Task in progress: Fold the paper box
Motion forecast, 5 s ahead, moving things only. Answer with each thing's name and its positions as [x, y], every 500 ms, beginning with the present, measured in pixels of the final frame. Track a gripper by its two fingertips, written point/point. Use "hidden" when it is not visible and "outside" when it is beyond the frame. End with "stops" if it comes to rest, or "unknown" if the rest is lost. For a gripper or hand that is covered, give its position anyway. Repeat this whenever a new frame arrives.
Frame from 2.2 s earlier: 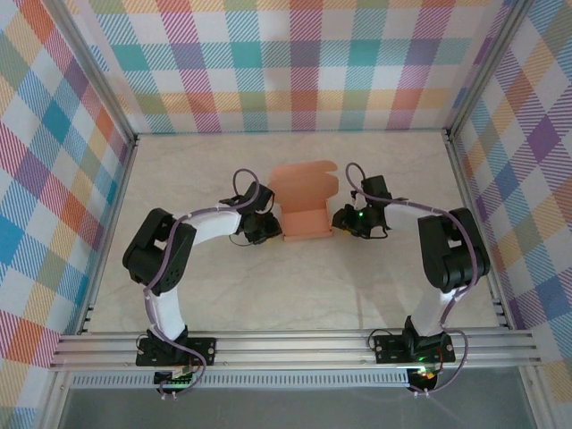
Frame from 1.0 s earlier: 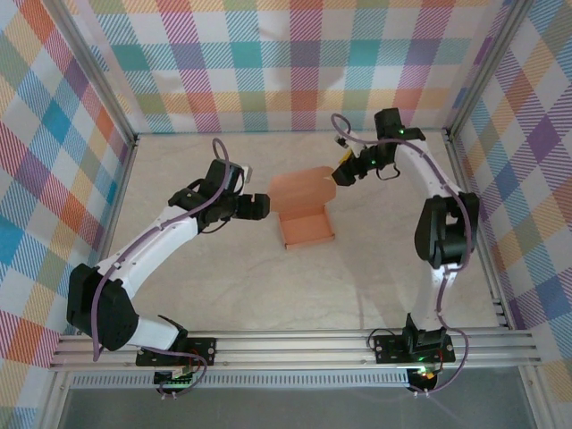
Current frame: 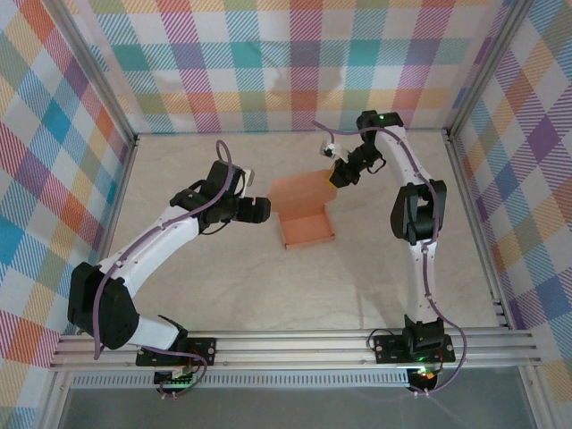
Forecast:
robot's left gripper: [238, 205]/[265, 209] [240, 202]/[267, 207] [253, 170]/[272, 189] [265, 185]/[273, 196] [269, 195]/[272, 200] [270, 199]/[270, 199] [273, 193]/[273, 193] [274, 183]/[274, 183] [284, 185]/[285, 185] [289, 185]/[289, 185] [291, 196]/[291, 196]
robot's right gripper: [328, 186]/[329, 183] [329, 186]/[329, 186] [328, 193]/[328, 192] [327, 193]/[327, 193] [327, 193]/[327, 193] [327, 193]/[327, 193] [328, 190]/[328, 190] [324, 182]/[324, 182] [331, 180]/[332, 180] [334, 188]/[335, 188] [336, 195]/[337, 195]

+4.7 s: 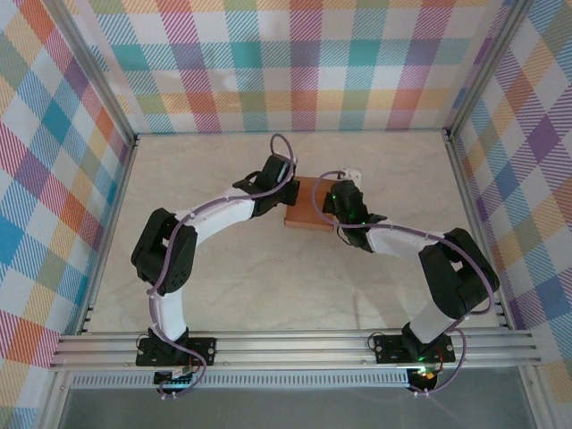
salmon pink paper box: [312, 203] [314, 211] [316, 214] [316, 212] [326, 214] [332, 217] [332, 219] [331, 221] [328, 222] stops
robot's left gripper: [290, 187]/[290, 187] [292, 198]/[292, 198] [291, 204]/[292, 204] [291, 215]/[291, 215] [298, 217]/[298, 218] [304, 218]/[304, 218] [304, 221]/[304, 221] [289, 221]/[310, 232] [291, 217]/[318, 232] [296, 219]/[310, 219] [300, 223]/[306, 221]
robot's right gripper: [335, 190]/[336, 191] [337, 198]/[337, 198] [336, 204]/[337, 204] [334, 214]/[335, 214] [318, 219]/[345, 214] [327, 226]/[355, 223] [332, 224]/[361, 221] [341, 202]/[367, 209] [337, 223]/[357, 231] stops

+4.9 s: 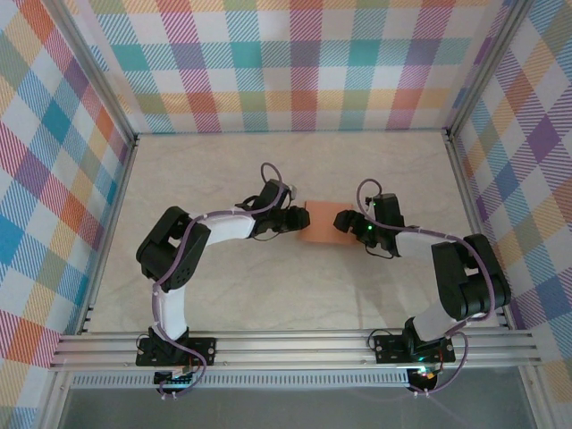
salmon pink paper box: [326, 223] [324, 220] [322, 217] [320, 214] [319, 212] [318, 211] [326, 203] [333, 197] [333, 196] [333, 195] [329, 200]
robot's left gripper: [300, 222]/[307, 220] [297, 223]/[302, 220] [295, 222]/[299, 219] [293, 221]/[297, 218] [292, 221]/[296, 217] [287, 220]/[295, 213] [266, 191]/[292, 199] [305, 207]/[315, 234] [311, 197]/[316, 211] [312, 200]/[315, 209] [311, 203]/[314, 211]
robot's right gripper: [337, 222]/[354, 231] [341, 214]/[354, 227] [339, 211]/[349, 225] [336, 211]/[345, 225] [335, 212]/[341, 222] [335, 214]/[340, 221] [339, 208]/[343, 216] [353, 200]/[357, 208] stops

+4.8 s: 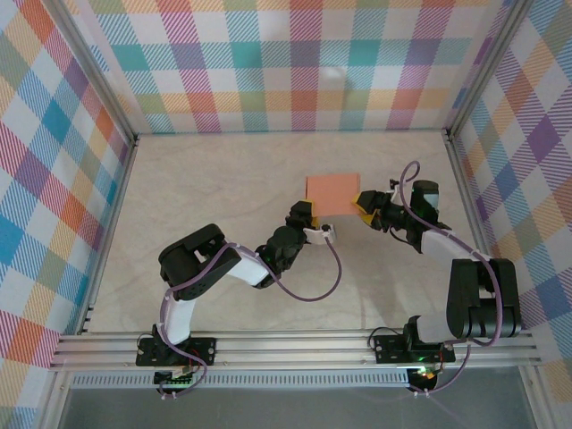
salmon pink paper box: [333, 195] [323, 208] [313, 220] [303, 233] [298, 241] [299, 242] [299, 241] [300, 240] [300, 240] [297, 242] [295, 243]
robot's left gripper: [312, 201]/[314, 210] [309, 207]/[311, 216] [297, 212]/[301, 223] [279, 236]/[282, 247] [275, 242]/[278, 252] [277, 242]/[279, 253] [277, 241]/[280, 252] [280, 240]/[283, 251] stops
robot's right gripper: [353, 200]/[357, 209] [358, 197]/[365, 212] [366, 200]/[383, 206] [336, 216]/[354, 204] [324, 226]/[331, 216] [324, 228]/[325, 226] [324, 224]/[324, 224] [325, 225]/[327, 222] [325, 221]/[326, 221] [322, 223]/[322, 223] [321, 225]/[321, 225]

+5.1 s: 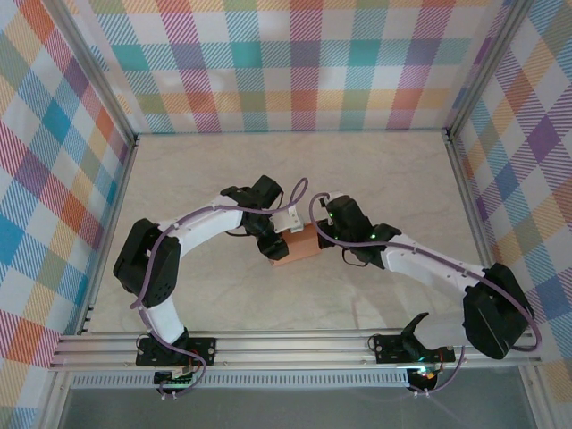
robot's left gripper: [279, 241]/[285, 254] [278, 225]/[291, 248] [265, 222]/[282, 232] [264, 238]/[272, 241] [267, 236]/[271, 237] [269, 238]/[269, 238] [272, 233]/[272, 233] [272, 228]/[272, 228] [273, 228]/[273, 228] [271, 232]/[271, 232] [271, 234]/[271, 234]

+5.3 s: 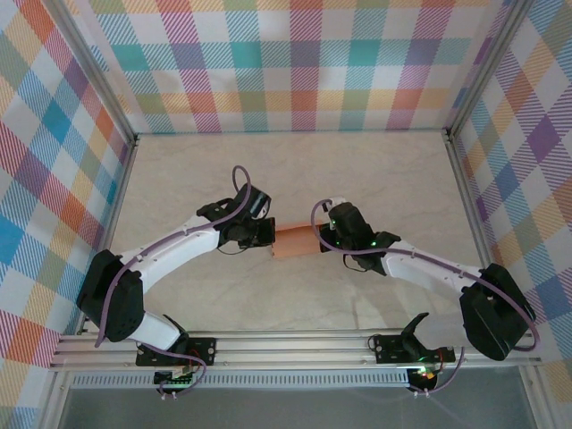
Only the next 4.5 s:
robot's left gripper: [271, 238]/[271, 238] [262, 242]/[285, 239] [261, 231]/[282, 223] [256, 233]/[275, 225] [257, 236]/[276, 228] [255, 238]/[278, 228] [249, 243]/[269, 234] [262, 240]/[268, 237] [266, 237]/[267, 236] [248, 227]/[274, 224]
robot's right gripper: [323, 229]/[323, 229] [321, 229]/[321, 229] [315, 233]/[328, 229] [310, 233]/[332, 226] [311, 223]/[328, 224] [313, 224]/[319, 225] [313, 224]/[320, 225] [314, 225]/[318, 225] [317, 222]/[318, 222] [315, 219]/[336, 223]

